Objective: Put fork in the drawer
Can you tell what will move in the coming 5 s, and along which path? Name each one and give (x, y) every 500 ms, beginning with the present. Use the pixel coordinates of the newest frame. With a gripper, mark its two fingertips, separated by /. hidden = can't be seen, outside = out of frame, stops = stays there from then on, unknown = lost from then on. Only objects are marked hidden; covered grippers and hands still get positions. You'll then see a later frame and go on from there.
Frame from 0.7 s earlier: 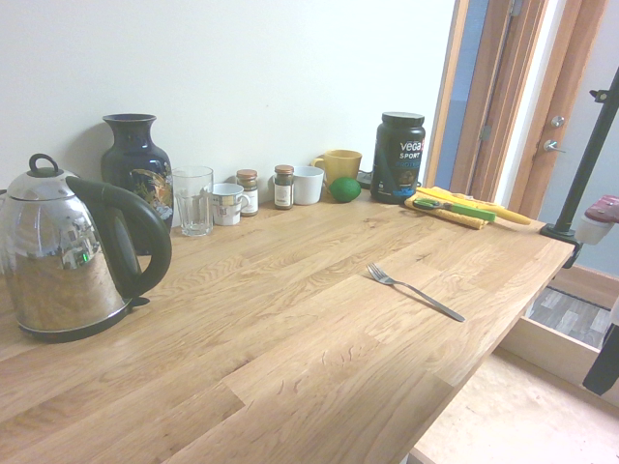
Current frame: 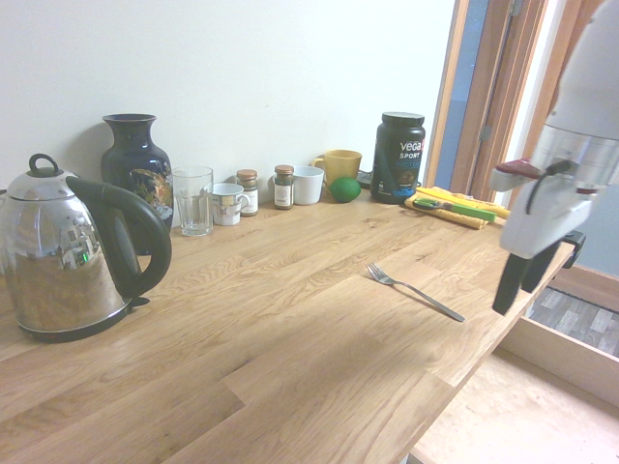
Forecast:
silver metal fork: (413, 290) (413, 290) (413, 290) (413, 290) (413, 290) (412, 291) (409, 293) (407, 290) (401, 272) (418, 265) (489, 328)
black two-finger gripper: (499, 311)/(527, 290) (455, 298)/(484, 279) (410, 284)/(442, 268) (392, 293)/(423, 277) (388, 293)/(415, 279) (392, 292)/(406, 285) (396, 293)/(402, 289) (395, 290)/(400, 287) (391, 272)/(396, 270) (409, 265)/(414, 262) (479, 329)/(485, 324)

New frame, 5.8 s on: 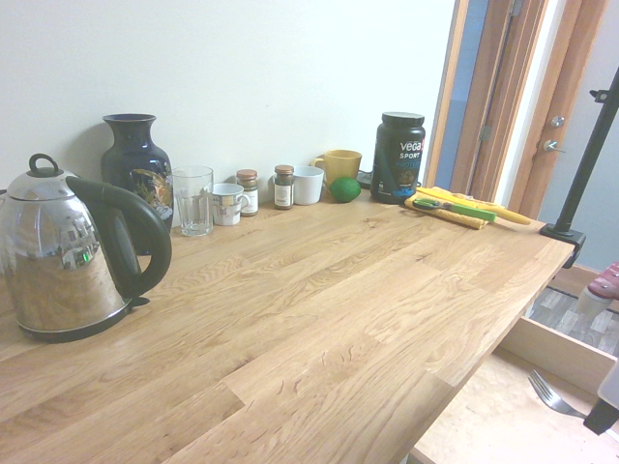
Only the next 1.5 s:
silver metal fork: (602, 428) (586, 442) (564, 462) (553, 462)

